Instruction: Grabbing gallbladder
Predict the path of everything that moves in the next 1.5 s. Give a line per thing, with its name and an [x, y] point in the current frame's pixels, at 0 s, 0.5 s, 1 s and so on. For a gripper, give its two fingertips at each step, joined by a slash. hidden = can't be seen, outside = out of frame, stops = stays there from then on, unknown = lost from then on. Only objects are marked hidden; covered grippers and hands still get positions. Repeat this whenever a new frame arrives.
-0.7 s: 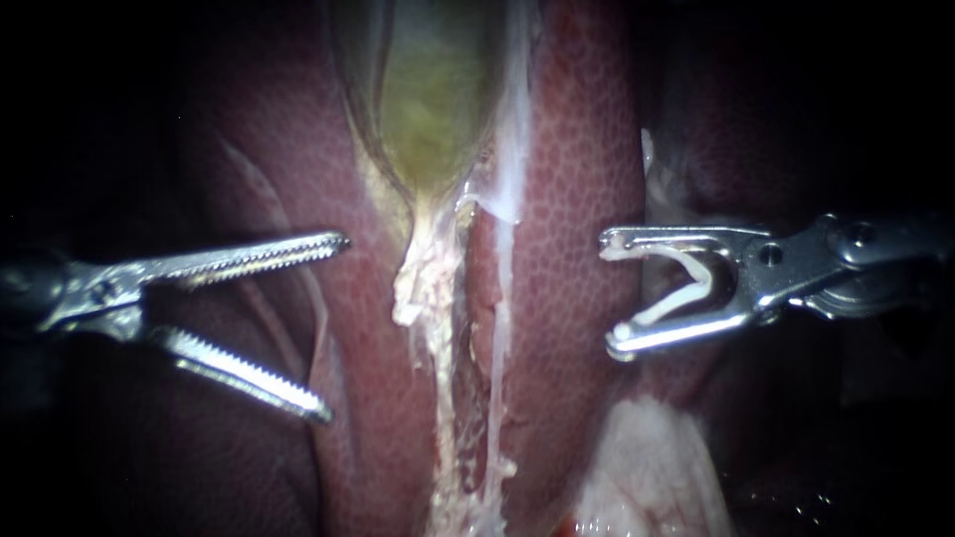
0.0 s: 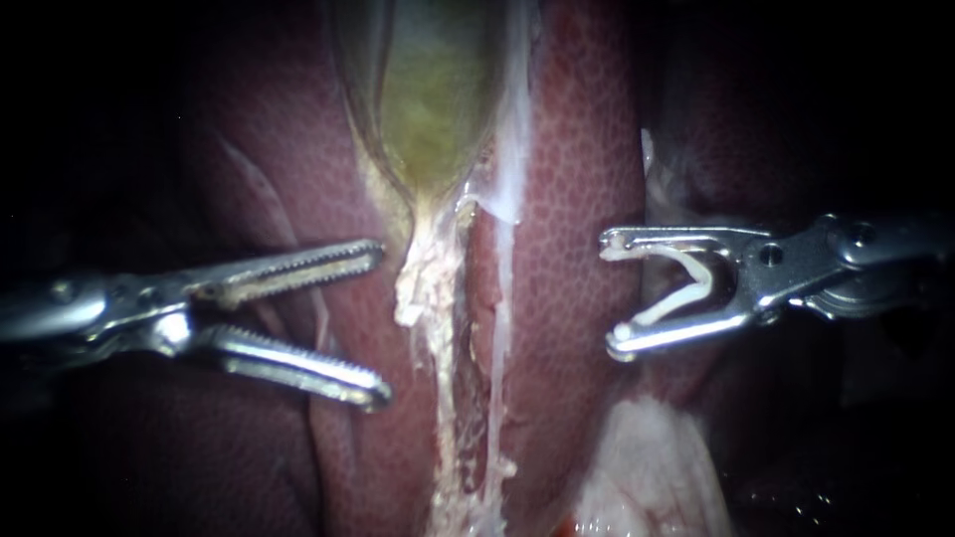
left gripper: [382, 251]/[388, 397] [402, 249]/[417, 361] [422, 248]/[446, 325] [437, 265]/[440, 276]

